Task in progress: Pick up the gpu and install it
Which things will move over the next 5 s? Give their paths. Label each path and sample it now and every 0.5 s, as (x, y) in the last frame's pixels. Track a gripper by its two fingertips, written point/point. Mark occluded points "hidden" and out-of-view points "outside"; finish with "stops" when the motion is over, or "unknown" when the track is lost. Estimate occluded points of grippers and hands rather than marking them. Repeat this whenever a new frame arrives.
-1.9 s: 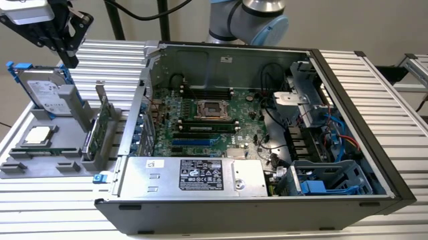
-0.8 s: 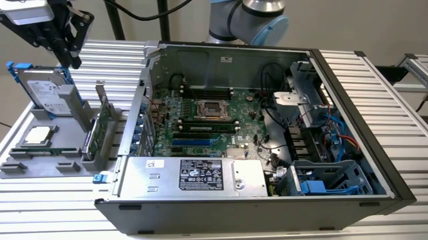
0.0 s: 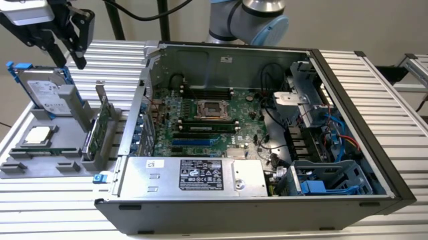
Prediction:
gripper: (96, 62)/(46, 60) (96, 62)/(46, 60) (96, 62)/(46, 60) (96, 64)/(46, 61) (96, 65)/(47, 62) (97, 66)/(48, 63) (97, 67)/(48, 65) (97, 68)/(47, 66) stops

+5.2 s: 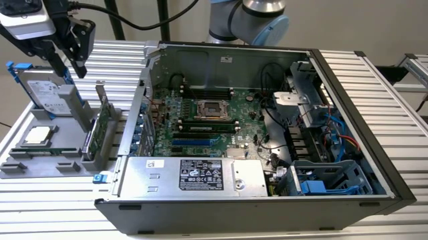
gripper: (96, 71)/(47, 69) (96, 72)/(47, 69) (96, 72)/(47, 70) (96, 73)/(47, 70) (97, 79)/(49, 77) (98, 80)/(49, 77) (98, 80)/(49, 78) (98, 81)/(49, 78) (98, 82)/(50, 80) stops

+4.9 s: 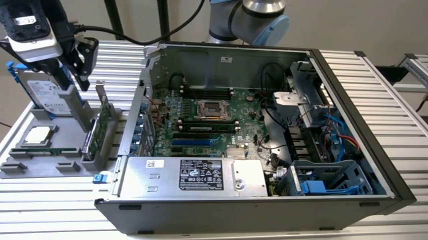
gripper: (99, 85)/(51, 83) (99, 86)/(51, 84) (100, 87)/(52, 85) (100, 88)/(52, 86) (100, 89)/(53, 87) (101, 90)/(53, 88) (101, 91)/(54, 89) (102, 92)/(55, 91) (102, 93)/(55, 92) stops

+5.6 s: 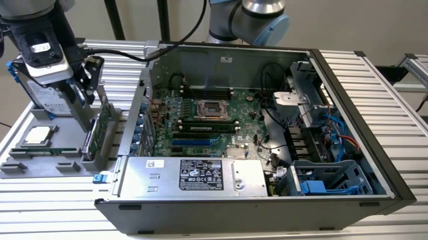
gripper: (104, 98)/(58, 97) (104, 99)/(59, 98) (105, 100)/(60, 99) (105, 102)/(60, 100) (106, 103)/(61, 101) (106, 104)/(62, 102) (107, 105)/(62, 104) (107, 106)/(63, 105) stops

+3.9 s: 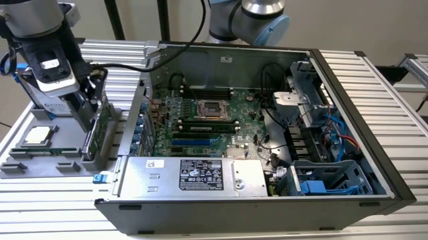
gripper: (107, 107)/(63, 105) (108, 107)/(64, 106) (108, 108)/(64, 107) (108, 109)/(65, 108) (108, 110)/(65, 108) (109, 110)/(66, 109) (109, 111)/(66, 110) (109, 112)/(67, 111) (110, 113)/(68, 112) (110, 115)/(68, 113) (111, 116)/(69, 115)

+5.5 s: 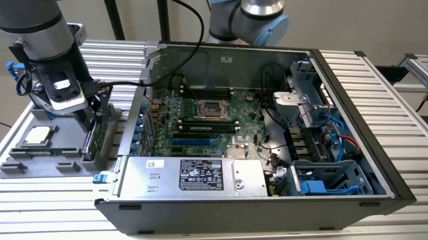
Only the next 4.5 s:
gripper: (112, 118)/(70, 117) (112, 119)/(71, 118) (113, 120)/(72, 119) (113, 122)/(73, 121) (114, 123)/(74, 122) (114, 125)/(75, 123) stops

